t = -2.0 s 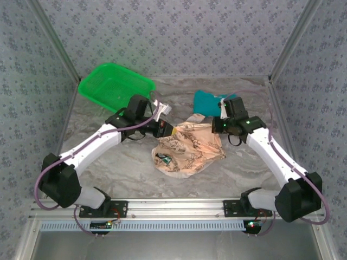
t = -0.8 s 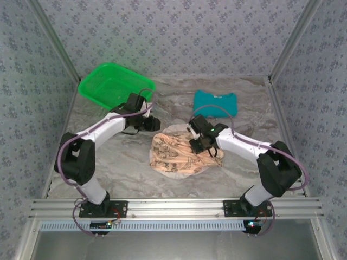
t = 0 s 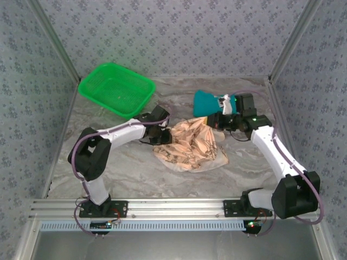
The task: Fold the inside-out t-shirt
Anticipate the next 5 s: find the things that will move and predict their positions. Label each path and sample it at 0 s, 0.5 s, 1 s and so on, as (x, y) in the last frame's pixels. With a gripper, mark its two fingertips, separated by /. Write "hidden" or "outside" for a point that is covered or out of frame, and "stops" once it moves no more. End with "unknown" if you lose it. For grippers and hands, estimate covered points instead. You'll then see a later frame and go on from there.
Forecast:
peach printed t-shirt: (191, 145) (198, 145) (197, 145) (197, 142) (194, 134) (196, 137) (197, 141) (189, 138) (189, 146) stops
robot's left gripper: (167, 143)/(170, 143) (178, 140)/(184, 140) (183, 142)/(192, 142) (182, 138)/(183, 138) (159, 136)/(159, 136) (174, 129)/(183, 130) (195, 145)/(199, 146) (159, 122)/(160, 122) (167, 131)/(174, 130) (185, 139)/(189, 139) (182, 124)/(185, 124)
robot's right gripper: (205, 122)/(205, 122) (225, 131)/(233, 134) (202, 138)/(210, 138) (208, 144)/(208, 144) (228, 144)/(229, 144) (210, 136)/(218, 136) (211, 143)/(211, 143) (224, 137)/(225, 137) (208, 136)/(215, 135) (201, 146)/(202, 146) (185, 160)/(186, 160)

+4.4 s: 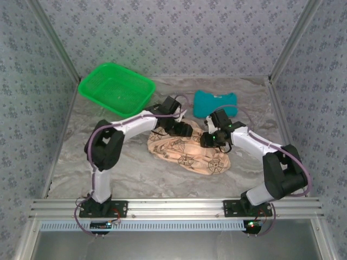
robot's left gripper: (183, 135)/(191, 135) (184, 127)/(184, 127) (174, 138)/(180, 137) (179, 158)/(186, 160) (173, 136)/(174, 136) (177, 163)/(184, 165) (174, 165)/(177, 166) (180, 146)/(180, 146) (179, 156)/(179, 157) (172, 159)/(172, 159) (172, 158)/(172, 158)
robot's right gripper: (202, 144)/(206, 144) (189, 150)/(189, 150) (196, 155)/(203, 154) (193, 163)/(197, 162) (200, 159)/(200, 159) (201, 168)/(208, 168) (200, 169)/(202, 168) (199, 161)/(208, 159) (188, 165)/(198, 163) (211, 159)/(213, 159) (194, 162)/(202, 161)

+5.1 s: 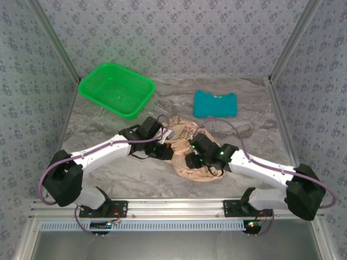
robot's left gripper: (173, 157)/(173, 157) (175, 148)/(176, 148) (172, 144)/(173, 144) (172, 153)/(172, 153) (172, 152)/(173, 152) (170, 149)/(170, 149) (170, 152)/(170, 152) (177, 160)/(177, 160) (175, 160)/(178, 160) (173, 158)/(180, 160) (175, 158)/(176, 158)
robot's right gripper: (189, 161)/(196, 158) (197, 145)/(203, 144) (216, 143)/(225, 144) (204, 161)/(214, 163) (202, 153)/(213, 157) (204, 156)/(206, 157) (213, 169)/(218, 170) (209, 167)/(219, 172) (215, 174)/(218, 176) (211, 172)/(217, 175) (216, 175)/(219, 177)

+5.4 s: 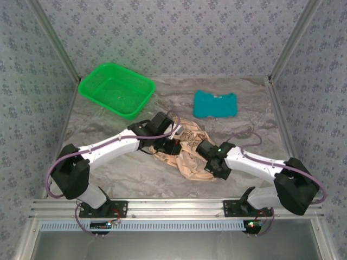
peach printed t-shirt: (188, 149) (188, 107) (185, 77) (170, 95) (163, 85) (148, 103) (152, 110) (171, 93) (176, 101) (177, 97) (178, 96)
robot's left gripper: (180, 151)/(180, 151) (171, 77)/(171, 77) (156, 52)/(156, 52) (137, 43)/(138, 43) (142, 50)/(142, 50) (121, 59)/(121, 60) (153, 48)/(153, 48) (161, 55)/(161, 55) (168, 62)/(169, 62) (170, 66)/(171, 66) (152, 64)/(152, 64)
robot's right gripper: (217, 172)/(217, 173) (225, 95)/(225, 96) (244, 43)/(244, 43) (228, 41)/(228, 41) (211, 42)/(212, 43) (243, 42)/(243, 42) (200, 52)/(205, 52) (175, 94)/(187, 93) (193, 99)/(203, 107) (187, 108)/(188, 109) (210, 83)/(210, 83)

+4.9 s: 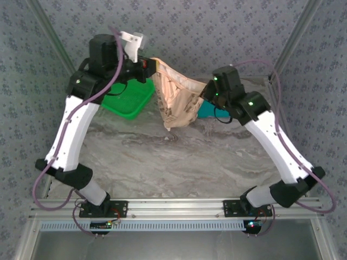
peach printed t-shirt: (178, 94) (176, 101) (176, 109) (176, 117) (176, 125) (176, 132) (176, 135) (176, 137) (176, 140) stops
robot's left gripper: (158, 63)/(158, 63) (148, 69)/(148, 69) (151, 50)/(151, 50) (148, 41)/(148, 41) (145, 129)/(145, 129) (138, 150)/(147, 150) (152, 144)/(160, 143) (146, 161)/(155, 160) (162, 145)/(169, 144) (169, 150)/(170, 150) (163, 156)/(163, 156)
robot's right gripper: (207, 91)/(207, 91) (217, 65)/(218, 65) (217, 35)/(218, 35) (217, 22)/(218, 22) (192, 125)/(193, 125) (194, 163)/(199, 163) (185, 152)/(193, 150) (184, 182)/(187, 180) (176, 140)/(183, 139) (182, 146)/(183, 146) (194, 142)/(194, 142)

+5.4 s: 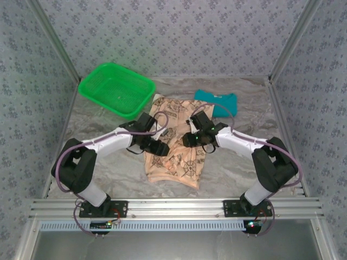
peach printed t-shirt: (177, 140) (177, 140) (177, 141) (177, 142) (176, 140) (175, 140) (175, 141) (175, 144) (172, 150) (172, 154) (172, 154)
robot's left gripper: (161, 152)/(168, 154) (167, 142)/(173, 144) (174, 142)/(174, 142) (171, 138)/(171, 138) (164, 136)/(164, 136) (160, 137)/(163, 136) (161, 149)/(167, 147) (163, 155)/(169, 154) (163, 158)/(166, 157) (167, 165)/(174, 165) (171, 159)/(171, 159)
robot's right gripper: (185, 142)/(190, 141) (184, 148)/(190, 147) (187, 142)/(192, 141) (174, 148)/(180, 147) (171, 140)/(177, 138) (170, 145)/(170, 145) (178, 174)/(180, 172) (175, 160)/(181, 157) (168, 170)/(169, 170) (190, 160)/(191, 160) (202, 155)/(202, 155)

